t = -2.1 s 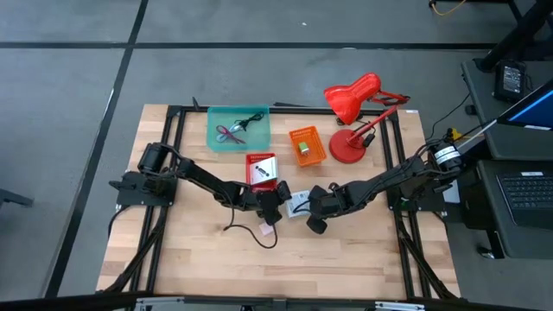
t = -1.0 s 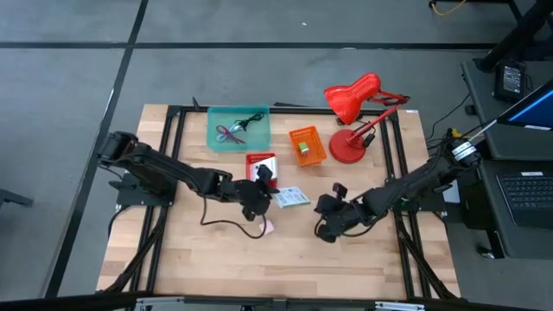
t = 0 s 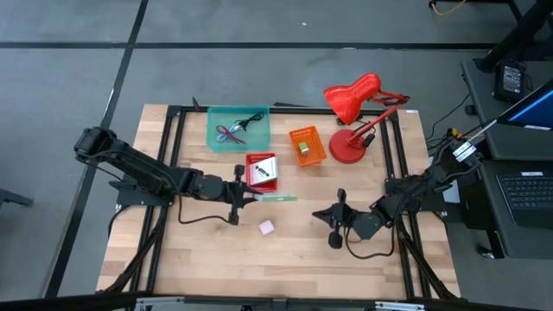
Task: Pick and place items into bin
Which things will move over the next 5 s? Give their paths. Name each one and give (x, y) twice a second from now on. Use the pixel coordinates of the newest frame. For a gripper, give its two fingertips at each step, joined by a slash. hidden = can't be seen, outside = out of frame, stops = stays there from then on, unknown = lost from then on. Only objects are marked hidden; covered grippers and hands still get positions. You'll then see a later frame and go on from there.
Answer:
white and green flat box: (276, 198) (271, 178) (263, 167) (257, 163) (255, 166) (257, 168) (258, 169) (260, 171) stops
robot's left gripper: (263, 195)/(263, 198) (261, 181)/(262, 184) (252, 172)/(253, 174) (250, 172)/(251, 174) (250, 171)/(251, 173) (249, 168)/(250, 170) (249, 168)/(251, 171) (252, 168)/(256, 174) (257, 174)/(260, 181) (261, 175)/(263, 181) (259, 191)/(260, 194)

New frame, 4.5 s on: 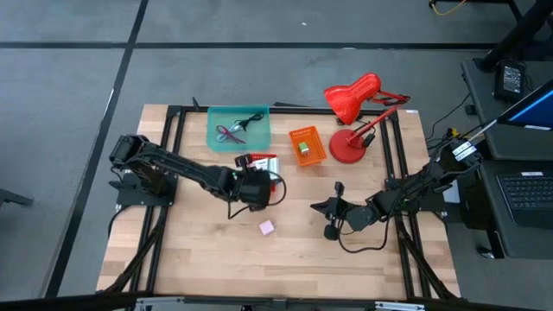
small pink block: (267, 227) (267, 227) (267, 227) (267, 227) (267, 227) (267, 227) (266, 227) (266, 227) (265, 227) (260, 217) (254, 207)
robot's left gripper: (261, 175)/(263, 181) (259, 191)/(260, 194) (261, 225)/(261, 225) (258, 232)/(259, 240) (260, 226)/(263, 239) (262, 223)/(266, 235) (263, 223)/(267, 235) (264, 220)/(268, 231) (263, 221)/(265, 231) (257, 211)/(259, 222) (252, 201)/(252, 213)

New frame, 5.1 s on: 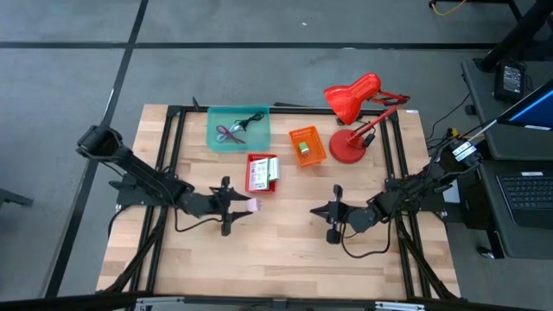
small pink block: (253, 205) (258, 196) (262, 189) (265, 190) (268, 197) stops
robot's left gripper: (252, 201)/(253, 212) (259, 189)/(259, 200) (262, 184)/(261, 196) (266, 185)/(265, 197) (269, 192)/(267, 204) (269, 197)/(267, 210) (271, 197)/(269, 209) (271, 196)/(269, 209) (271, 196)/(269, 209) (271, 193)/(270, 209) (262, 186)/(261, 201)
robot's right gripper: (311, 211)/(311, 211) (307, 205)/(307, 204) (303, 208)/(305, 196) (295, 207)/(297, 189) (282, 210)/(283, 192) (277, 210)/(277, 191) (275, 208)/(275, 190) (268, 212)/(267, 193) stops

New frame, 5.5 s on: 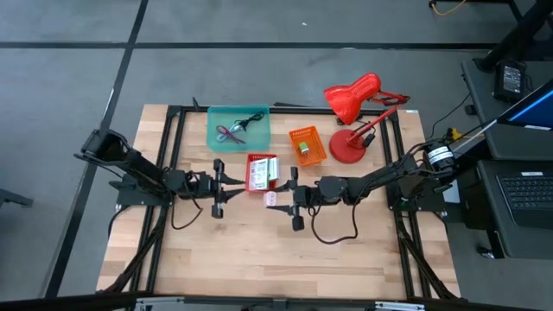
small pink block: (270, 199) (269, 190) (269, 187) (272, 178) (287, 161) (306, 149) (312, 146) (312, 149) (312, 153) stops
robot's left gripper: (246, 184)/(246, 190) (242, 186)/(242, 186) (235, 177)/(235, 177) (227, 171)/(227, 171) (220, 168)/(220, 169) stops
robot's right gripper: (268, 205)/(267, 194) (267, 196)/(267, 186) (267, 194)/(266, 184) (267, 186)/(268, 176) (281, 167)/(283, 159) (302, 155)/(308, 148) (308, 150)/(314, 145) (307, 152)/(314, 147) (305, 152)/(314, 145) (305, 156)/(305, 155) (317, 168)/(317, 168)

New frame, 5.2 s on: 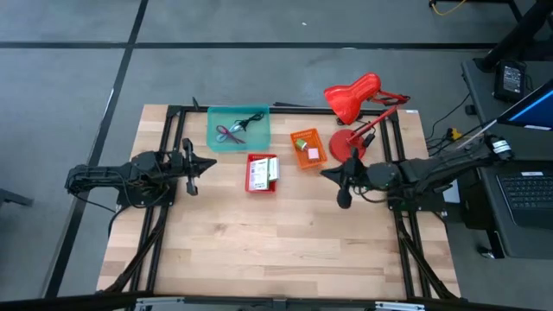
robot's right gripper: (321, 172)/(321, 172) (327, 184)/(327, 184) (344, 185)/(344, 185) (346, 187)/(346, 187) (345, 184)/(345, 184) (345, 184)/(345, 184) (345, 184)/(345, 184) (351, 198)/(351, 198) stops

